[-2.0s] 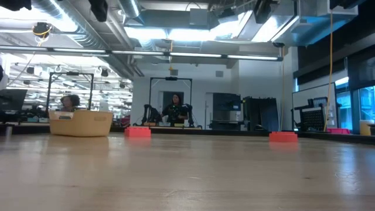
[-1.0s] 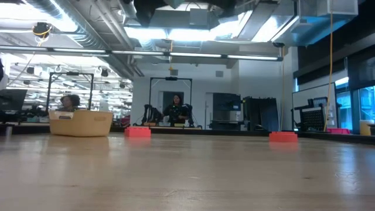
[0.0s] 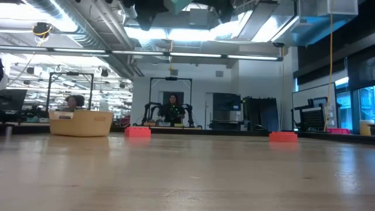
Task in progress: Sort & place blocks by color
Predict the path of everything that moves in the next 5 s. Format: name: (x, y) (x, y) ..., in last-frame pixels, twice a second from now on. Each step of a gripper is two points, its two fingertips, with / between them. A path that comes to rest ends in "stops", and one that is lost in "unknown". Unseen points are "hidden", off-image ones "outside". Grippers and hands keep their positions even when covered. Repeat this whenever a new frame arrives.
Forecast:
green block: (180, 2) (178, 2) (221, 7) (243, 10) (237, 0) (347, 8) hidden hidden hidden hidden hidden
robot's left gripper: (183, 3)/outside (183, 6)/outside (159, 7)/outside outside outside outside outside stops
robot's right gripper: outside/(189, 1) outside (229, 2)/(227, 13) outside/(241, 9) outside outside/(332, 7) outside outside outside outside outside/(260, 28)

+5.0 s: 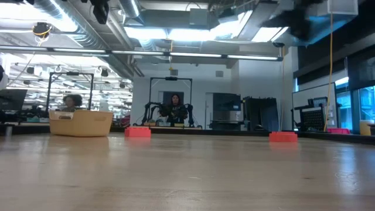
red block: (138, 132) (138, 132) (138, 132) (138, 132) (138, 132) (138, 132) (138, 132) (138, 132) (136, 131) (130, 125) hidden
robot's left gripper: outside outside outside (139, 8)/(140, 2) (143, 52)/(148, 44) (142, 73)/(148, 68) (137, 108)/(146, 103) (138, 127)/(148, 125) (134, 136)/(143, 137) (138, 116)/(141, 114) outside
robot's right gripper: outside/(260, 28) outside outside outside outside outside outside outside outside outside outside

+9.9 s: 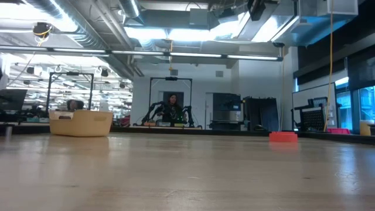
robot's right gripper: outside outside outside outside outside outside outside outside outside/(226, 9) (235, 32)/(239, 43) (242, 47)/(248, 56)

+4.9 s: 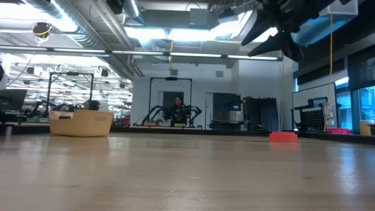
red block: (283, 137) (283, 137) (283, 137) (283, 137) (283, 137) (284, 137) (284, 137) (276, 120) (250, 35) hidden hidden
robot's right gripper: (241, 45)/(248, 55) (255, 63)/(268, 75) (263, 85)/(284, 92) (270, 115)/(290, 118) (269, 127)/(288, 128) (270, 135)/(288, 139) (270, 136)/(288, 139) (270, 126)/(281, 127) (239, 2)/(239, 16) outside outside

